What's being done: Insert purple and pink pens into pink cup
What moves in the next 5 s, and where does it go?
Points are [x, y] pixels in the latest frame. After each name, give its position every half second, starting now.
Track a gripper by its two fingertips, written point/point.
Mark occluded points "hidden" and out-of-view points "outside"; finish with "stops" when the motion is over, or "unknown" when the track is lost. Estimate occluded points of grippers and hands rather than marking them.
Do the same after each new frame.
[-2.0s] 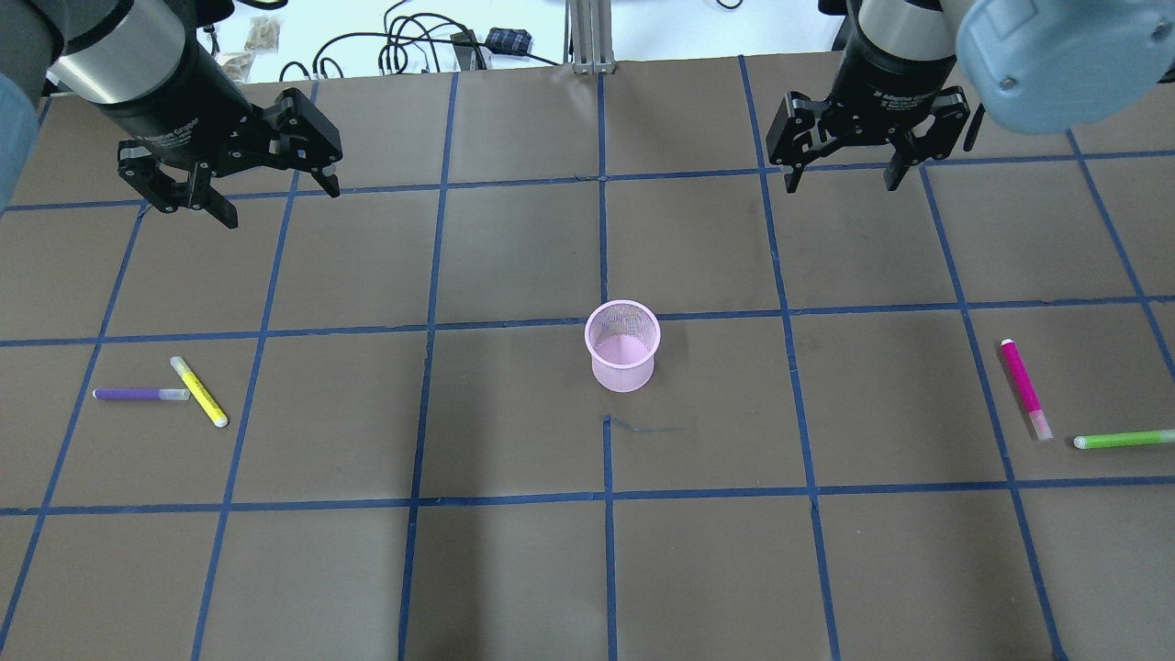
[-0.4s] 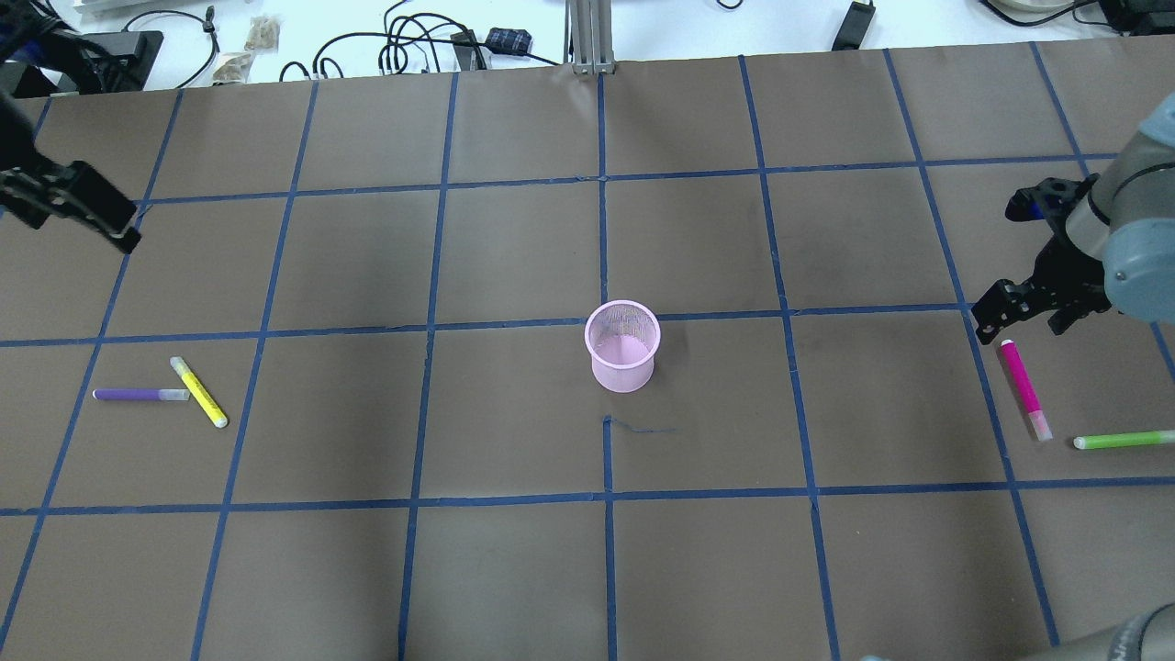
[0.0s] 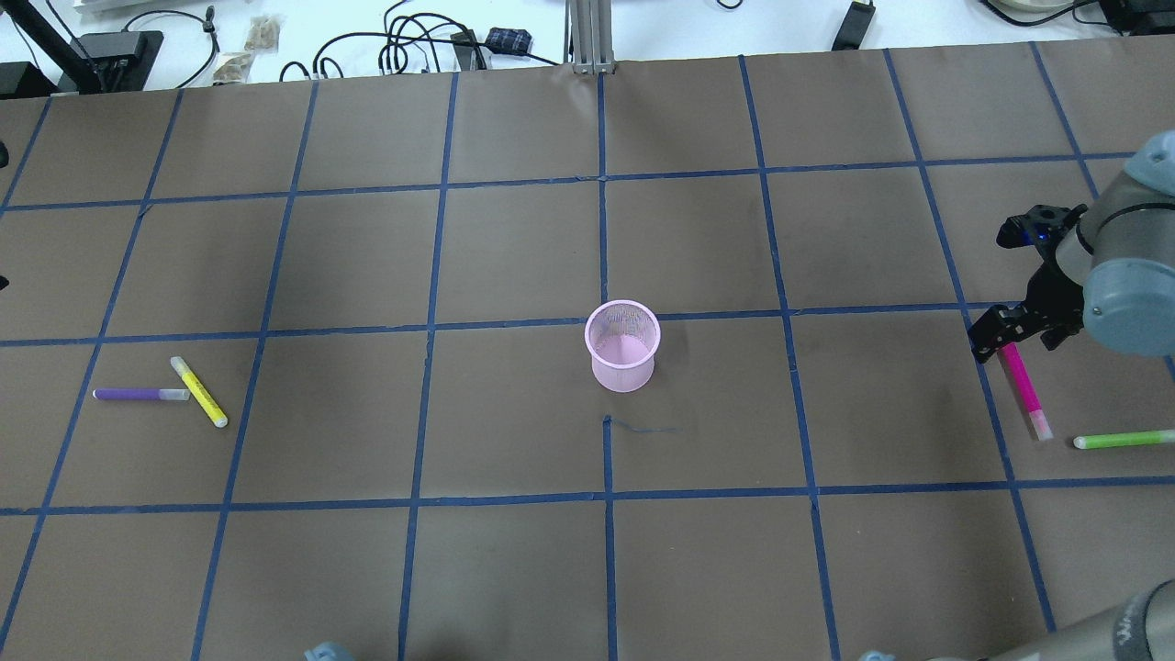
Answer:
pink pen: [1026, 389] [1026, 389] [1026, 389] [1026, 389] [1032, 375] [1041, 354] [1051, 332] [955, 266] [775, 247] [643, 265] [626, 276]
purple pen: [141, 395] [141, 395] [141, 395] [141, 395] [141, 393] [141, 392] [141, 390] [134, 387] [109, 371] [93, 334] [125, 295]
yellow pen: [198, 391] [198, 391] [198, 391] [198, 391] [200, 389] [204, 387] [207, 384] [229, 371] stops
robot's left gripper: outside outside [39, 316]/[24, 375] [83, 350]/[67, 403] [110, 363]/[95, 412] [117, 369]/[103, 413] [117, 383]/[112, 400] [107, 387]/[106, 392] [76, 372]/[75, 377] [53, 337]/[51, 342] [79, 294]/[77, 300]
robot's right gripper: [979, 356]/[1044, 345] [979, 362]/[1036, 352] [988, 360]/[1024, 354] [993, 359]/[1020, 355] [1001, 362]/[1027, 359] [1016, 363]/[1029, 362] [1032, 313]/[1044, 311] [931, 235]/[943, 232] [752, 208]/[765, 204] [630, 233]/[645, 230] [616, 244]/[630, 241]

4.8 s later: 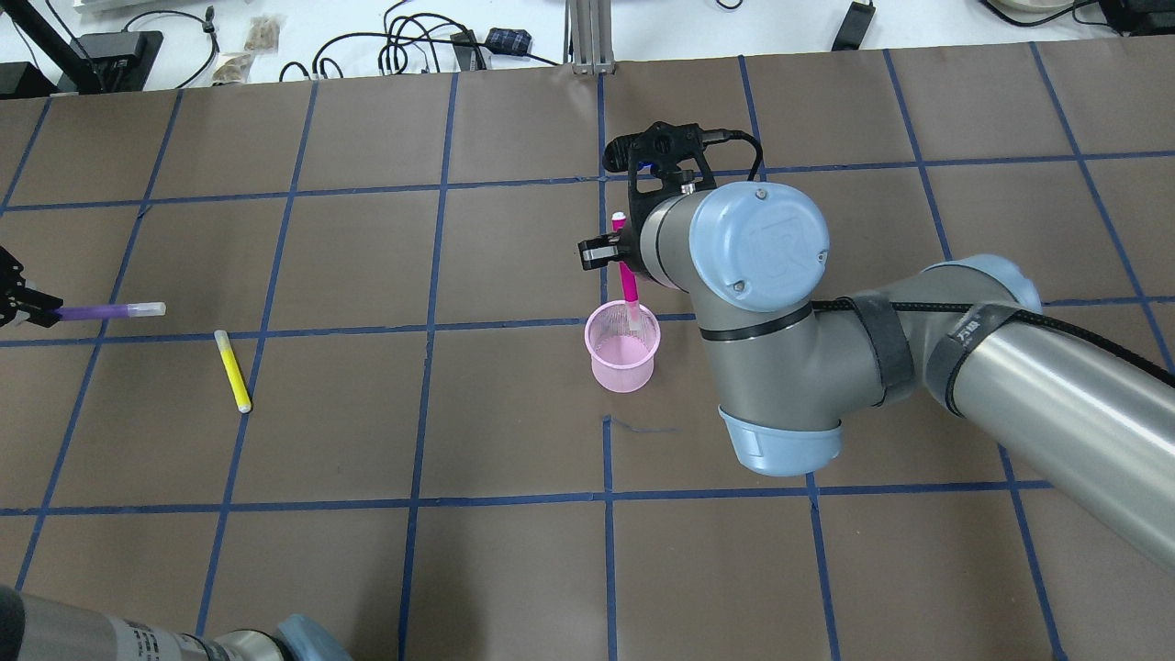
pink pen: [626, 272] [626, 280] [624, 303] [621, 327] [621, 336] stops
purple pen: [103, 312] [149, 276] [234, 264] [324, 255] [431, 257] [524, 279] [575, 310] [592, 334] [599, 344] [603, 348] [611, 354]
robot's left gripper: [61, 313]/[60, 319] [103, 275]/[102, 280] [176, 259]/[176, 264] [270, 258]/[271, 264] [389, 253]/[391, 257] [505, 283]/[508, 288] [548, 310]/[551, 316] [565, 334]/[567, 339] [576, 339]/[578, 344] [575, 338]/[579, 347] [561, 297]/[580, 347]
robot's right gripper: [614, 240]/[628, 237] [615, 250]/[629, 248] [619, 267]/[645, 264] [621, 226]/[694, 222] [708, 180]/[784, 170] [748, 165]/[833, 153] [760, 168]/[848, 163] [758, 172]/[846, 169] [759, 178]/[846, 176] stops

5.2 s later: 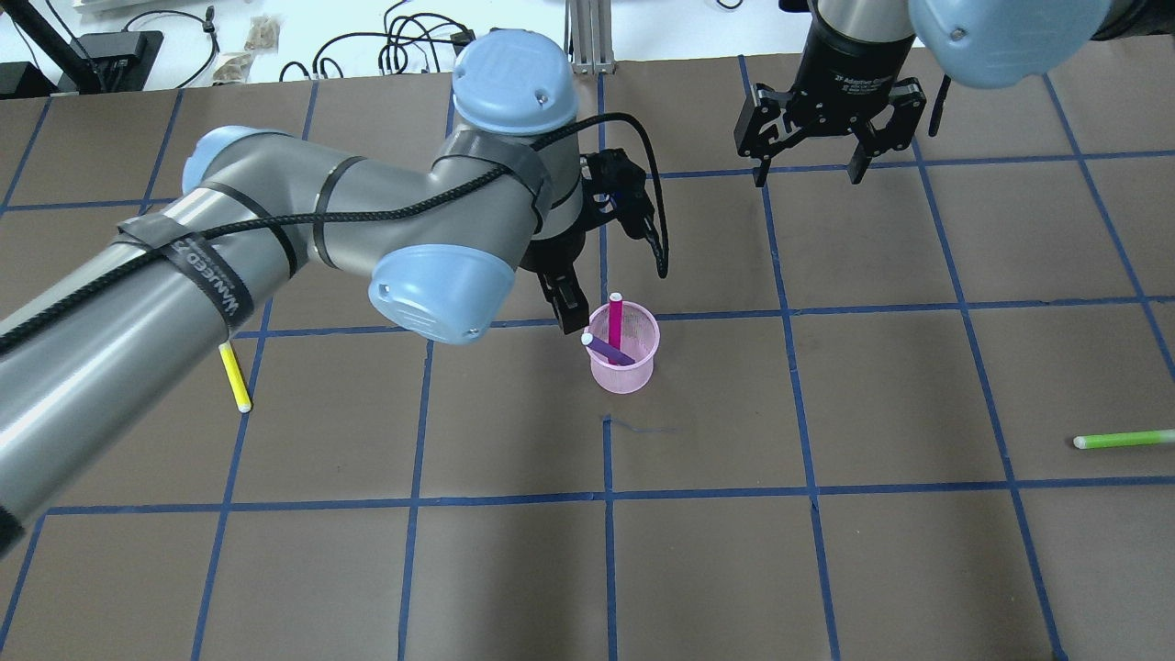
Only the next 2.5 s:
robot's left gripper: [547, 271]/[571, 326] [457, 205]/[499, 254] [314, 196]/[377, 232] [253, 201]/[333, 207] [255, 195]/[352, 177] [257, 193]/[353, 174]
robot's right gripper: [761, 181]/[848, 178] [758, 174]/[848, 174] [776, 168]/[872, 170] [781, 189]/[879, 192] stops

